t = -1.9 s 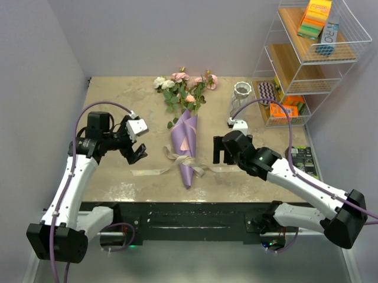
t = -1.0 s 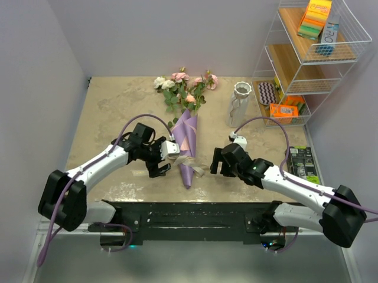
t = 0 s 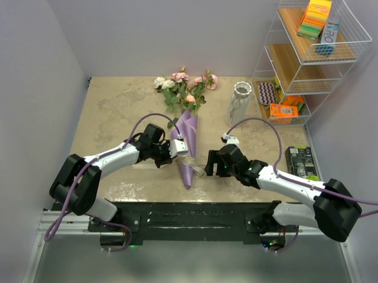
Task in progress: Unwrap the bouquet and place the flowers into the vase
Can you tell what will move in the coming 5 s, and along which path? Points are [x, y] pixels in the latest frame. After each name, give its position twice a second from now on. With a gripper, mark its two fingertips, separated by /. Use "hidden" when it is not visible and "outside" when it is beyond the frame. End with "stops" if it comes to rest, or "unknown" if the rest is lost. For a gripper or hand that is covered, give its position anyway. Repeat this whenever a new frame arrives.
cream ribbon: [185, 163] [185, 163] [185, 163] [185, 163] [185, 163] [183, 156] [179, 158] [178, 164] [184, 164] stops
robot's left gripper: [172, 162]/[172, 162] [170, 161]/[170, 161] [169, 160]/[169, 160] [169, 159]/[169, 160] [169, 159]/[169, 160] [162, 137]/[163, 137] [121, 124]/[122, 124] [100, 129]/[104, 131] [108, 112]/[127, 124] [174, 113]/[181, 127] [186, 112]/[191, 125]
robot's right gripper: [206, 169]/[222, 169] [203, 167]/[219, 163] [201, 170]/[214, 166] [199, 165]/[208, 162] [200, 164]/[200, 164] [209, 147]/[209, 147] [240, 141]/[240, 141] [268, 143]/[269, 143] [260, 126]/[283, 135] [254, 122]/[272, 127] [249, 125]/[266, 129]

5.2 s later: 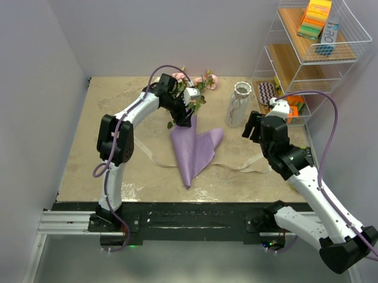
robot's left gripper: [186, 114]/[191, 126] [187, 120]/[189, 126] [189, 123]/[189, 123] [187, 110]/[188, 113] [184, 122]/[187, 128] [180, 118]/[183, 123] [181, 127]/[184, 133] [185, 129]/[187, 135] [187, 128]/[187, 128] [189, 114]/[189, 114] [168, 123]/[171, 130]

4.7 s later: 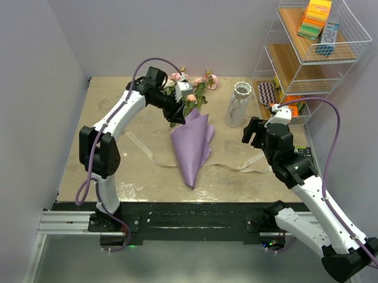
robot's left gripper: [183, 116]/[185, 122] [169, 127]/[170, 134] [174, 127]/[174, 133] [176, 134]/[176, 134] [177, 125]/[177, 126] [191, 119]/[191, 120] [168, 124]/[169, 131] [167, 133]/[167, 139] [165, 132]/[165, 138] [165, 137]/[165, 142] [168, 136]/[168, 136]

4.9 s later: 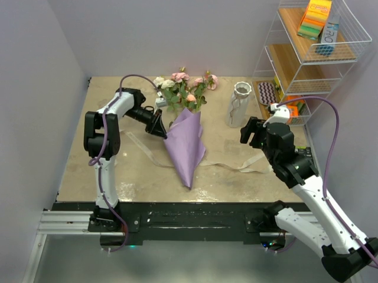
purple and pink wrapping paper: [185, 144] [187, 143] [190, 146] [191, 146] [192, 146] [193, 146] [198, 149] [203, 151] [206, 151] [208, 151] [209, 152]
robot's left gripper: [168, 136]/[168, 137] [175, 129]/[175, 129] [194, 125]/[194, 132] [169, 112]/[175, 123] [159, 125]/[166, 133] [162, 134]/[163, 137] [188, 134]/[188, 135] [230, 143]/[229, 147] [250, 149]/[244, 168] [200, 95]/[207, 108] [198, 117]/[205, 126]
robot's right gripper: [242, 129]/[260, 131] [243, 128]/[260, 130] [244, 128]/[262, 130] [245, 129]/[263, 131] [246, 129]/[263, 131] [245, 129]/[263, 131] [246, 127]/[264, 129] [260, 114]/[280, 118] [273, 112]/[294, 117] [276, 112]/[297, 117] [269, 115]/[290, 119]

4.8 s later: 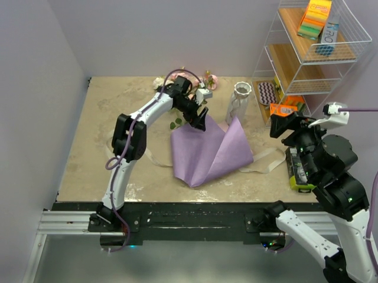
purple and pink wrapping paper: [209, 152] [209, 152] [209, 152] [210, 151] [210, 153] [207, 160] [208, 165] [203, 170] [198, 183] [198, 194] [197, 199]
robot's left gripper: [198, 120]/[205, 129] [195, 115]/[203, 125] [196, 122]/[200, 126] [203, 118]/[203, 118] [198, 132]/[198, 133] [185, 151]/[184, 156] [176, 182]/[169, 193] [172, 179]/[161, 200] [169, 120]/[169, 149] [144, 112]/[154, 121] [134, 124]/[148, 132]
robot's right gripper: [273, 113]/[293, 118] [265, 117]/[285, 120] [265, 117]/[285, 120] [264, 116]/[284, 119] [263, 110]/[285, 113] [252, 108]/[273, 111] [241, 108]/[260, 110] [234, 116]/[252, 116] [225, 138]/[241, 137] [212, 133]/[227, 131] [193, 125]/[204, 122]

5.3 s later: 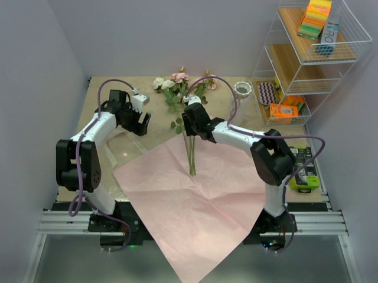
pink rose stem: [185, 106] [185, 106] [185, 106] [185, 106] [185, 101] [191, 102] [195, 107] [189, 114] [184, 120] stops
robot's right gripper: [189, 129]/[197, 126] [186, 129]/[192, 127] [186, 128]/[190, 127] [189, 128]/[191, 128] [190, 123]/[190, 123] [195, 87]/[196, 87] [205, 129]/[206, 129] [199, 143]/[206, 140] [187, 126]/[196, 123] [185, 130]/[191, 127] [187, 129]/[190, 128]

